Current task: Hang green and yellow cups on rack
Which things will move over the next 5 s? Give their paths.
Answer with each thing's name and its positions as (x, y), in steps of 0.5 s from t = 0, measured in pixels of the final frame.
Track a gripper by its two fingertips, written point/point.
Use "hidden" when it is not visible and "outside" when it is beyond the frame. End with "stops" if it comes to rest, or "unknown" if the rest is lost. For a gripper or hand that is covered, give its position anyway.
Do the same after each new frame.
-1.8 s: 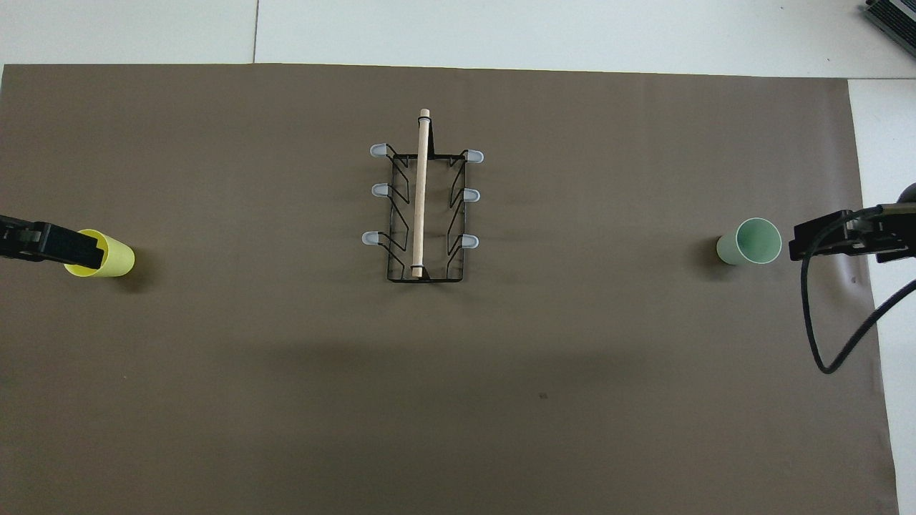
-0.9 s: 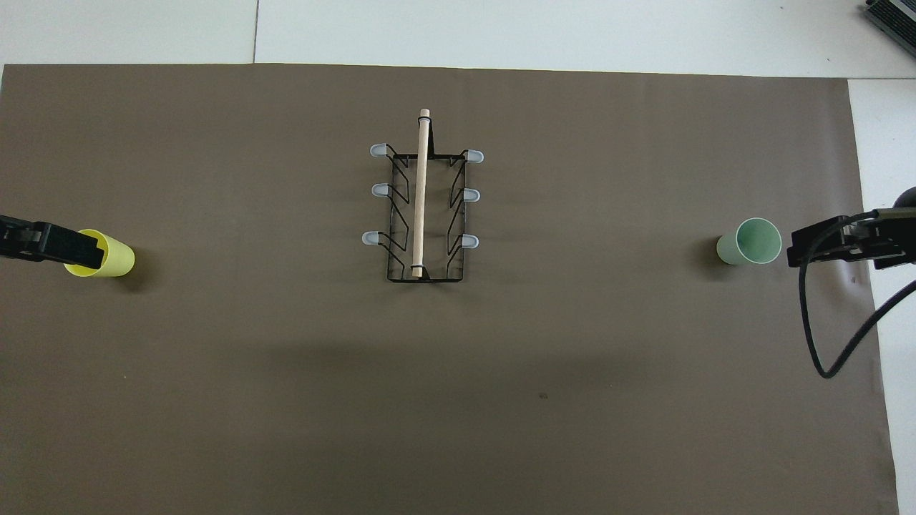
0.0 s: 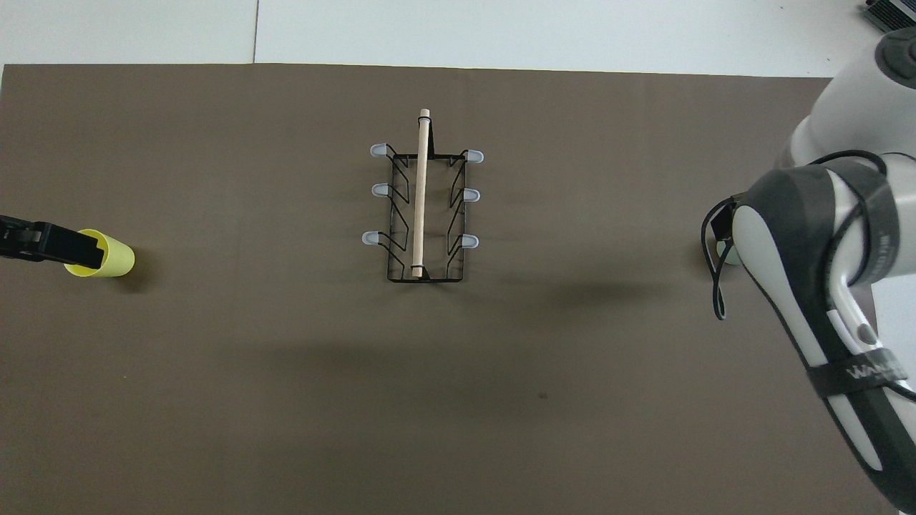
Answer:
robot's right gripper: (799, 224)/(732, 238) (763, 192)/(721, 237) (738, 200)/(731, 254) (703, 212)/(714, 262) (721, 218)/(730, 268) (733, 214)/(744, 262) (740, 223)/(749, 271) (745, 226)/(752, 262) (745, 223)/(750, 259) (754, 208)/(747, 246) (762, 196)/(743, 233)

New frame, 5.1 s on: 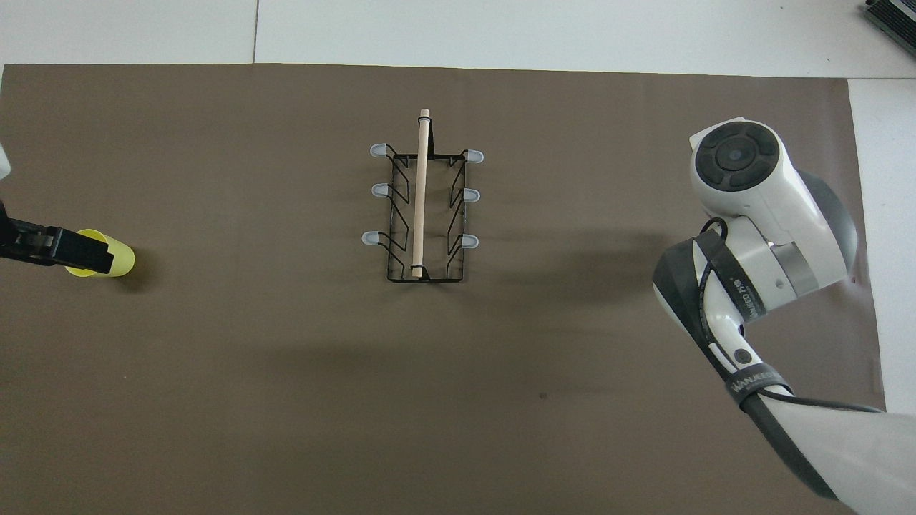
green cup: hidden (720, 212) (696, 194) (643, 165) (594, 159) (554, 182) (520, 203) (491, 214) (476, 221) stops
robot's left gripper: (103, 263)/(23, 252) (61, 235)/outside (56, 172)/outside (4, 161)/outside (1, 192)/outside outside/(5, 284) (34, 251)/(56, 297) (70, 253)/(99, 294) (86, 235)/(119, 274) (102, 233)/(133, 272) (120, 231)/(142, 259)
robot's right gripper: (755, 197)/(733, 234) (738, 198)/(708, 230) (711, 176)/(677, 203) (653, 142)/(618, 161) (597, 137)/(566, 155) (568, 156)/(540, 177) (518, 193)/(488, 218) (500, 192)/(470, 221) (481, 201)/(452, 231) stops

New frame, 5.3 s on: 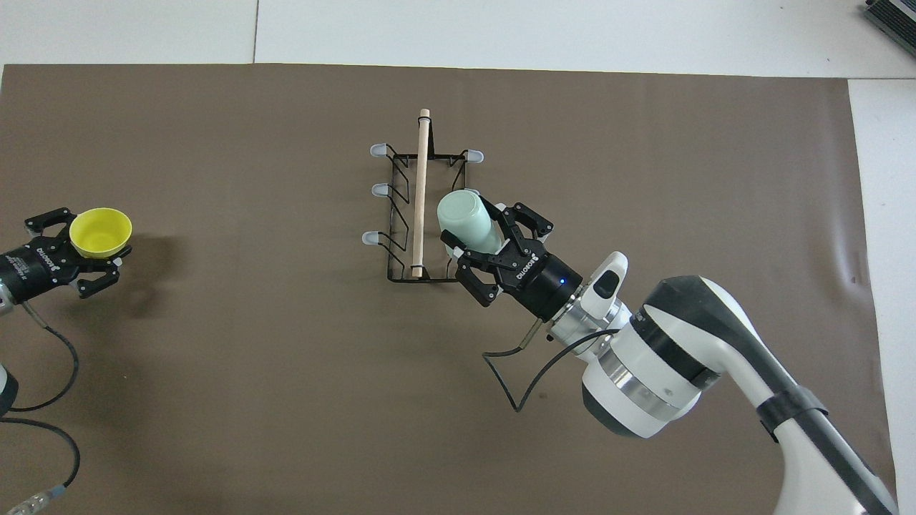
green cup: (468, 222) (461, 226) (461, 223) (463, 227) (466, 241) stops
yellow cup: (100, 235) (47, 203) (54, 167) (105, 169) (141, 174) (215, 185) (275, 199) (281, 200) (315, 215) (338, 220) (356, 227)
robot's left gripper: (106, 217)/(129, 245) (52, 180)/(79, 216) (59, 138)/(72, 183) (117, 139)/(110, 182) (149, 143)/(130, 184) (226, 159)/(193, 191) (282, 177)/(247, 205) (300, 178)/(269, 210) (330, 189)/(297, 218) (351, 192)/(318, 218) (372, 203)/(340, 227)
robot's right gripper: (474, 202)/(445, 233) (467, 205)/(439, 236) (465, 202)/(438, 234) (467, 203)/(440, 234) (476, 201)/(440, 244) (504, 182)/(464, 224) (567, 154)/(525, 198) (658, 142)/(624, 194) (724, 162)/(702, 218) (784, 161)/(762, 221) (805, 180)/(770, 234)

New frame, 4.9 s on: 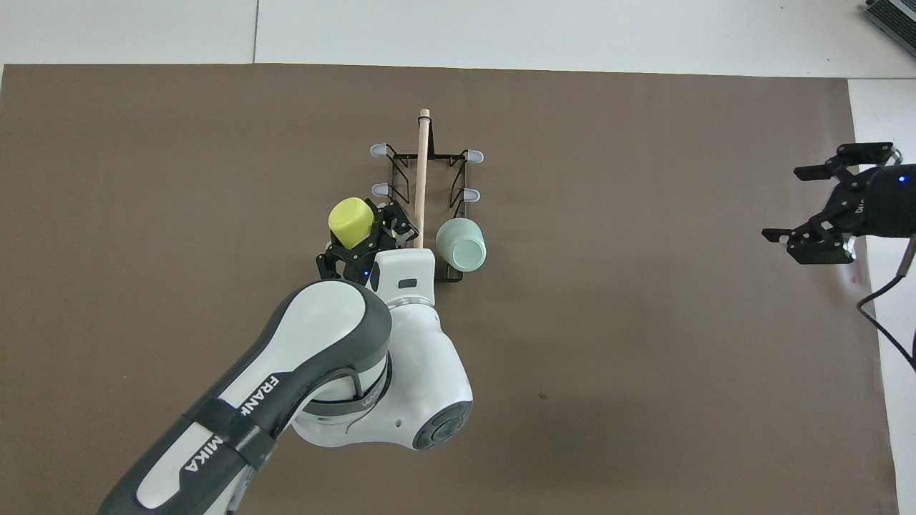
yellow cup: (353, 226) (363, 230) (379, 243) stops
robot's left gripper: (367, 201)/(335, 225) (376, 202)/(345, 227) (386, 196)/(341, 233) (377, 195)/(325, 226) (313, 172)/(249, 189) (182, 176)/(105, 180) (96, 196)/(18, 195) (76, 202)/outside (72, 234)/outside (90, 251)/(7, 244) (95, 251)/(12, 247)
robot's right gripper: (798, 176)/(768, 232) (825, 187)/(773, 231) (807, 221)/(740, 237) (853, 251)/(774, 253) (853, 252)/(775, 254) (852, 250)/(774, 252) (860, 252)/(782, 252) (856, 252)/(778, 253) (866, 273)/(787, 273) stops

